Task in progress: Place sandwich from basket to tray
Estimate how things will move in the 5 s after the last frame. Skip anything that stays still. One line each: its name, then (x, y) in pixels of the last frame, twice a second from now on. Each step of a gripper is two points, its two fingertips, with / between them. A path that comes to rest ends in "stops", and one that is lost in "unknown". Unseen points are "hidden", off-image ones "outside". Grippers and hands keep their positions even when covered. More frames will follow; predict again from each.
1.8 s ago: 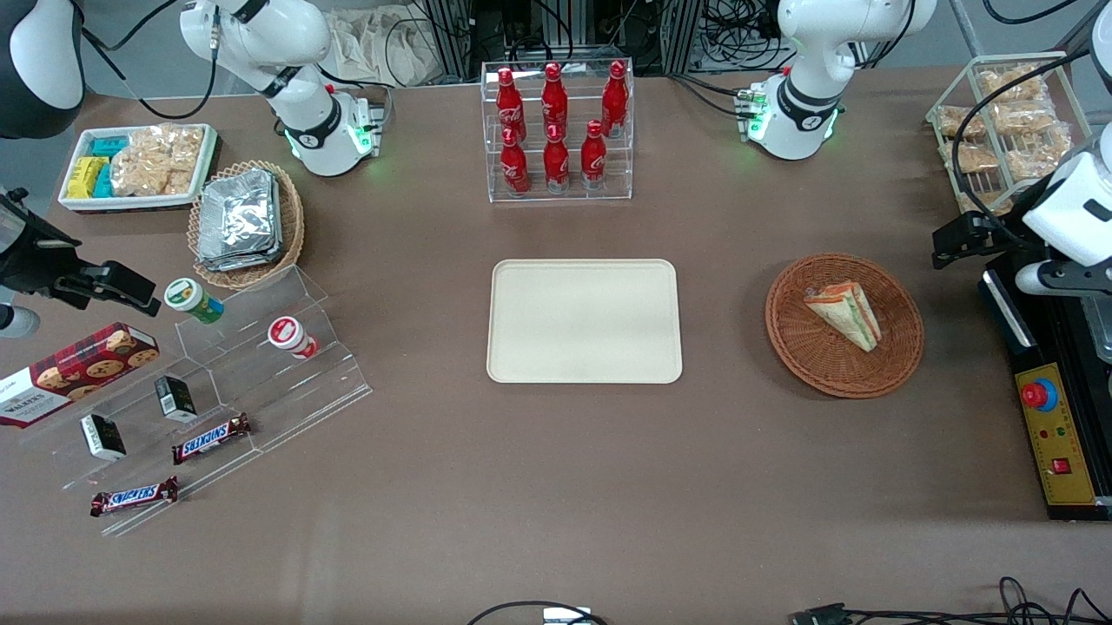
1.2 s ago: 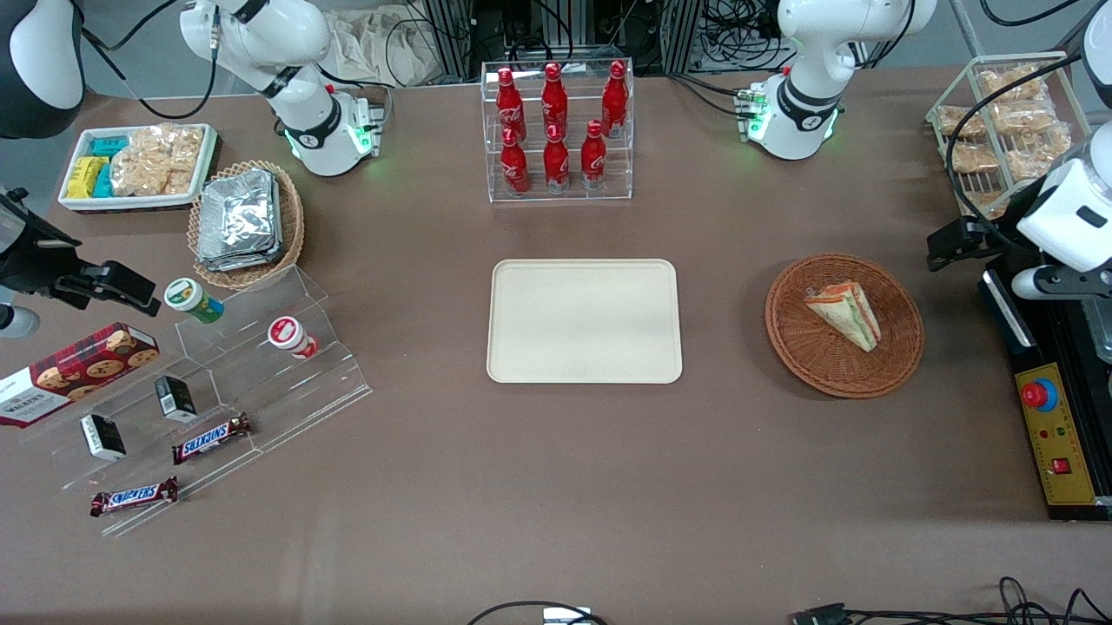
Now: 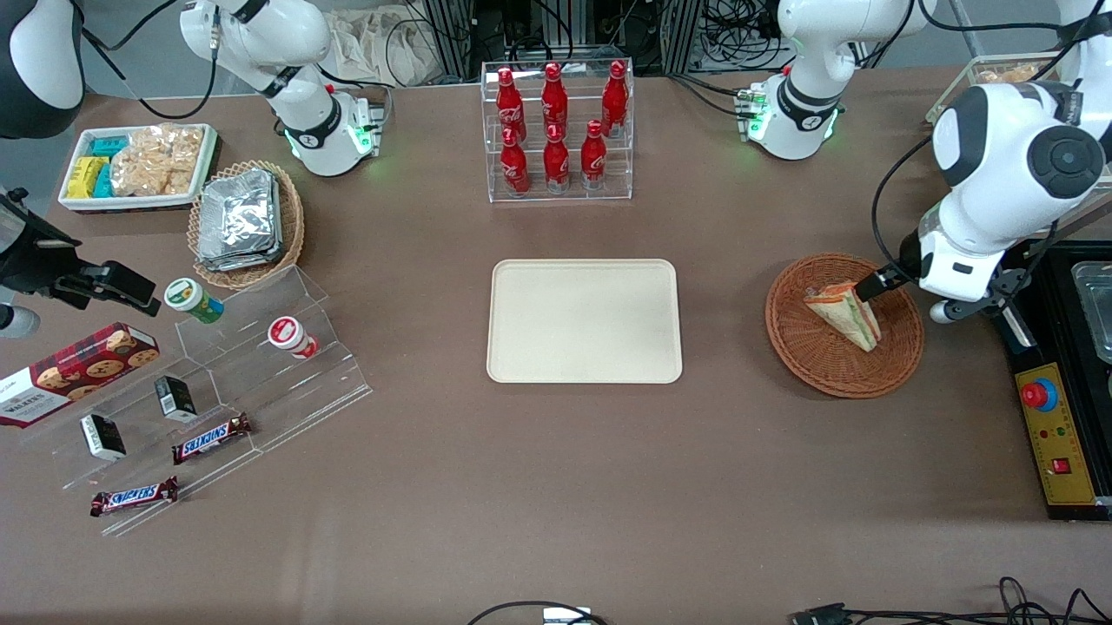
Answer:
wrapped triangular sandwich: (846, 312) (846, 312) (846, 312) (846, 312) (846, 312) (854, 312) (863, 311) (871, 308) (879, 306) (795, 299) (717, 303)
gripper: (862, 297)/(909, 274) (848, 305)/(886, 280) (840, 306)/(875, 280) (830, 312)/(863, 287) (828, 313)/(854, 292) (845, 305)/(852, 300) (877, 287)/(886, 285) (904, 278)/(915, 280) (875, 278)/(888, 282) (791, 273)/(805, 276) (708, 277)/(721, 280)

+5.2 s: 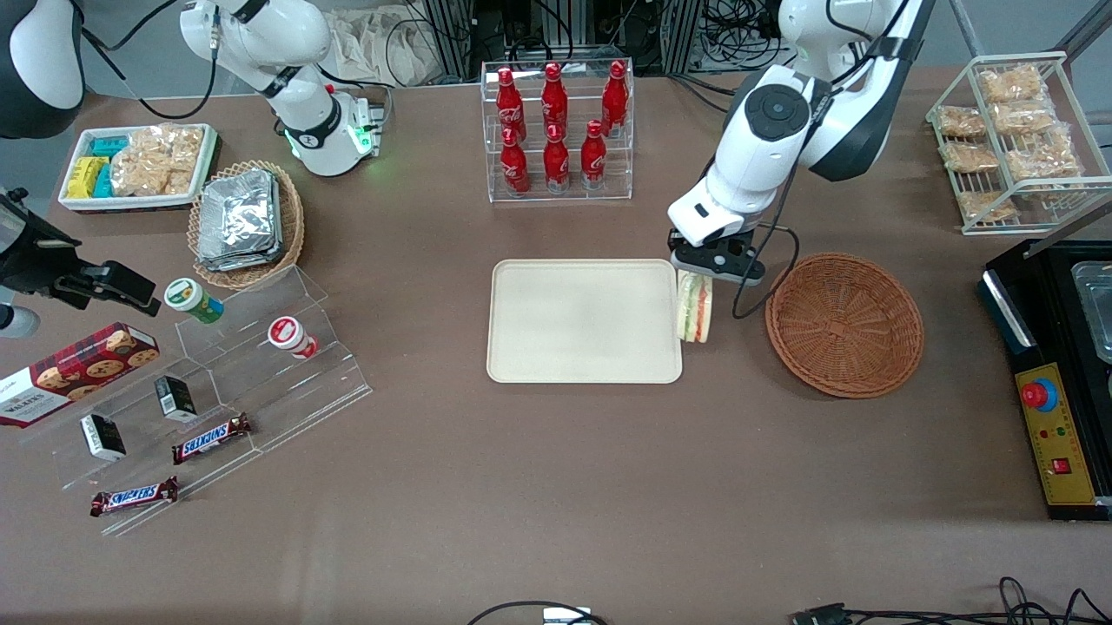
wrapped triangular sandwich: (693, 304) (667, 304) (667, 312) (653, 314) (641, 315) (637, 310) stops
gripper: (692, 277)/(704, 279) (665, 273)/(677, 276) (663, 283)/(674, 285) (640, 288)/(650, 289) (637, 292)/(647, 293) (626, 286)/(649, 291) (616, 291)/(660, 298) (642, 330)/(691, 325) (698, 373)/(751, 355) (753, 391)/(805, 365) (811, 382)/(867, 358)

